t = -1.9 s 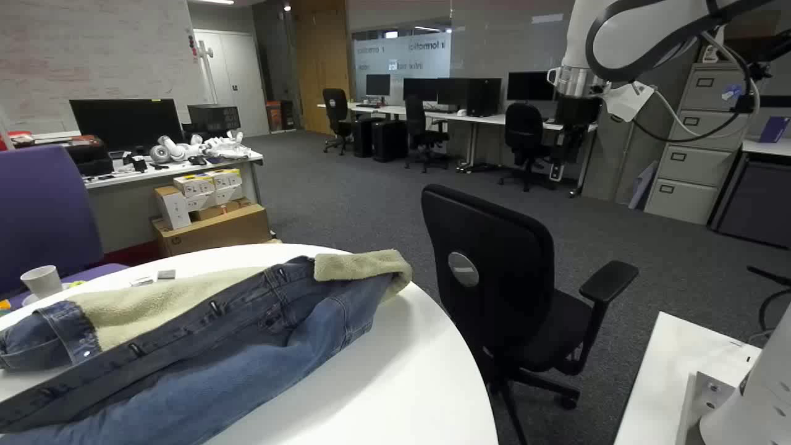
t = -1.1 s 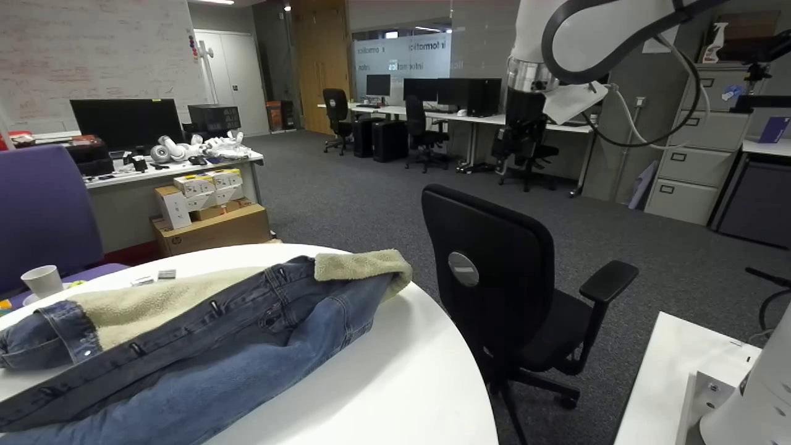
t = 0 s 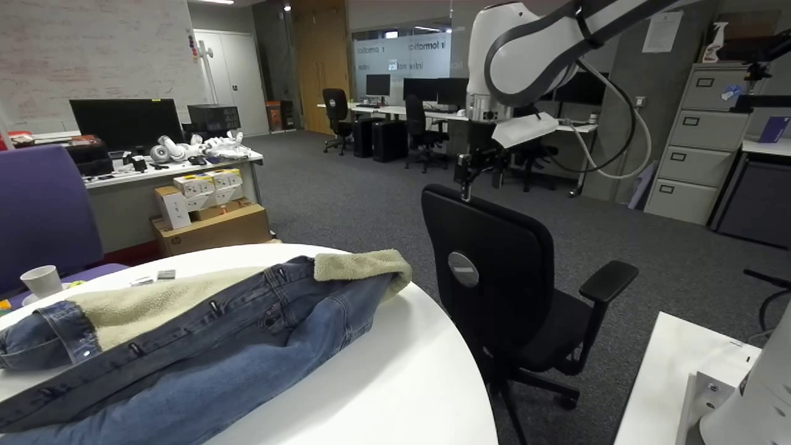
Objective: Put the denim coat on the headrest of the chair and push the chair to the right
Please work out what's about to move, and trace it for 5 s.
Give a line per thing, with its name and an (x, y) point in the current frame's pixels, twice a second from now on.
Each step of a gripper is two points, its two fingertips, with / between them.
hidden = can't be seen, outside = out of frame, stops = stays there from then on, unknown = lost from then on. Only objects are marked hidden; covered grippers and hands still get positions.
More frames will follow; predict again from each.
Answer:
gripper: (494, 187)/(467, 199) (455, 195)/(427, 200) (443, 209)/(410, 210) (443, 218)/(407, 219) (441, 221)/(405, 222) (423, 242)/(390, 239) (413, 242)/(383, 237) (409, 246)/(381, 240) (407, 252)/(386, 248) (404, 250)/(390, 247) (411, 253)/(383, 248)

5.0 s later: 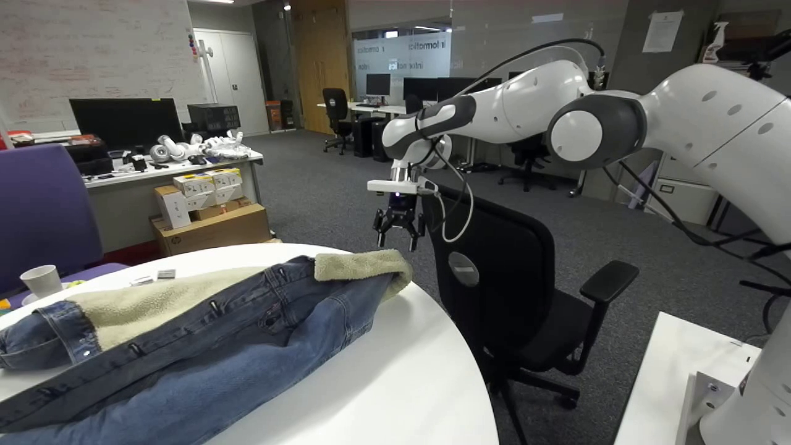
blue denim coat with fleece lining: (198, 342) (198, 342) (198, 341) (199, 340) (203, 337) (215, 334) (239, 330) (277, 323) (327, 315) (361, 305) (386, 293)
gripper: (411, 253)/(383, 248) (404, 259)/(386, 256) (397, 254)/(394, 254) (395, 252)/(392, 252) (404, 233)/(401, 233) (413, 217)/(410, 217) (426, 207)/(423, 207) (451, 195)/(448, 195) (491, 169)/(488, 169) (497, 143)/(494, 142) (498, 113)/(494, 112)

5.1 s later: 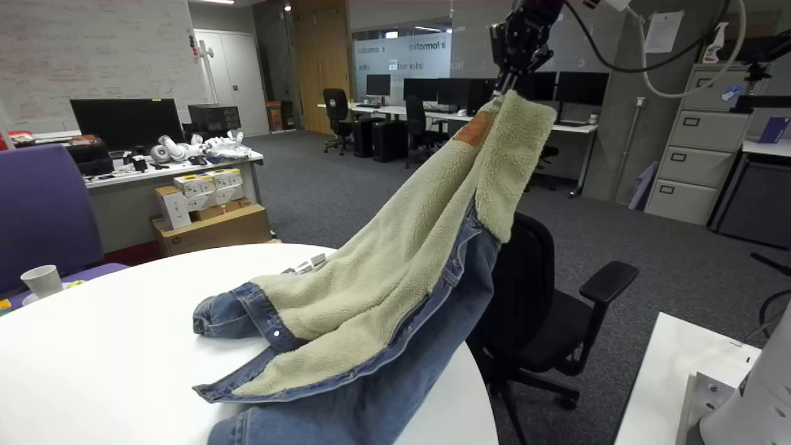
blue denim coat with fleece lining: (393, 290) (432, 268) (428, 261) (421, 255) (422, 243) (433, 224) (453, 201) (461, 207) (459, 234) (457, 254) (454, 263)
gripper: (502, 98)/(499, 96) (512, 51)/(508, 49) (489, 46)/(486, 44) (469, 33)/(466, 31) (461, 23)/(457, 21) (488, 9)/(485, 7) outside (522, 9)/(519, 7) (530, 71)/(527, 69) (515, 144)/(512, 143) (508, 191)/(506, 191)

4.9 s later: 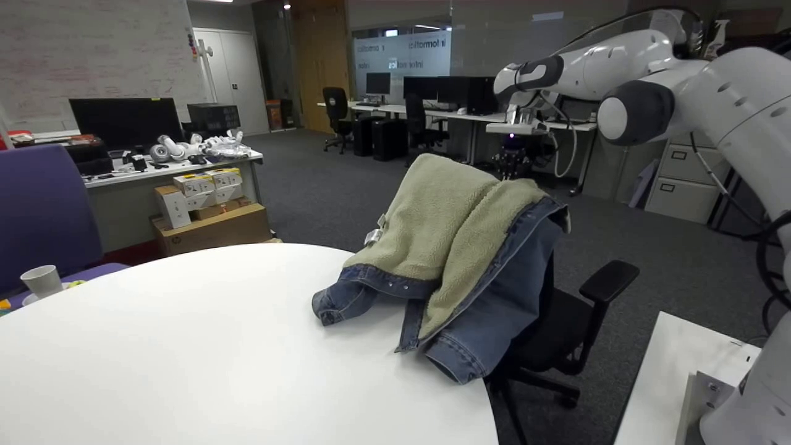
gripper: (508, 189)/(505, 189) (517, 185)/(505, 183) (510, 154)/(484, 150) (481, 141)/(452, 137) (460, 153)/(430, 151) (469, 172)/(445, 172) (495, 153)/(478, 162) (471, 167)/(450, 173) (469, 177)/(445, 181) (482, 179)/(458, 184) (503, 166)/(480, 173)

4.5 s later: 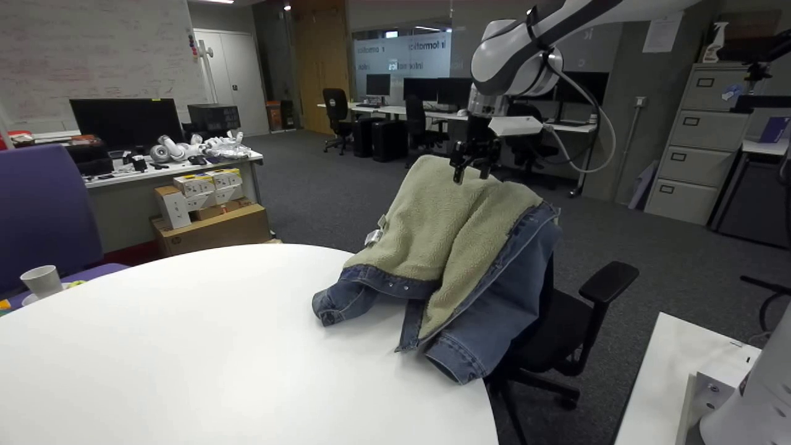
gripper: (482, 179)/(459, 184) (505, 166)/(482, 173) (521, 174)/(497, 182) (493, 197)/(470, 206) (486, 196)/(462, 206) (492, 206)/(467, 217) (491, 206)/(473, 213) (494, 205)/(480, 209) (494, 206)/(481, 208) (495, 206)/(482, 207) (501, 205)/(488, 206)

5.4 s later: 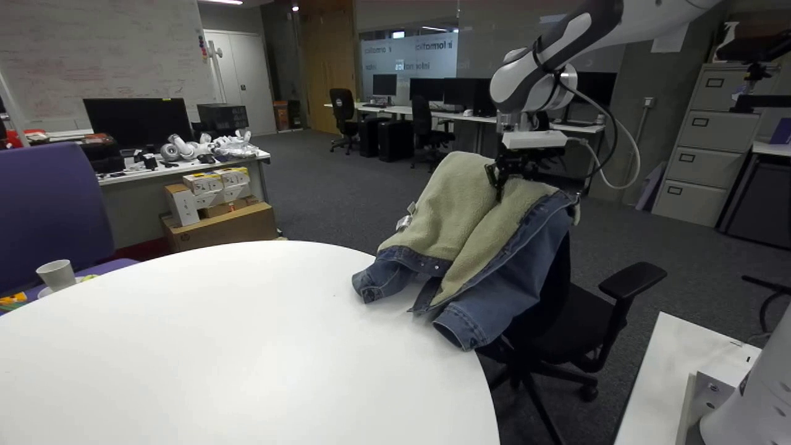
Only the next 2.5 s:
blue denim coat with fleece lining: (477, 245) (511, 232) (511, 222) (509, 211) (509, 204) (511, 200)
black office chair with armrests: (540, 305) (566, 304) (568, 303) (568, 301) stops
gripper: (515, 201)/(502, 202) (541, 193)/(528, 194) (494, 181)/(482, 178) (447, 187)/(434, 182) (465, 188)/(453, 189) (468, 187)/(459, 190)

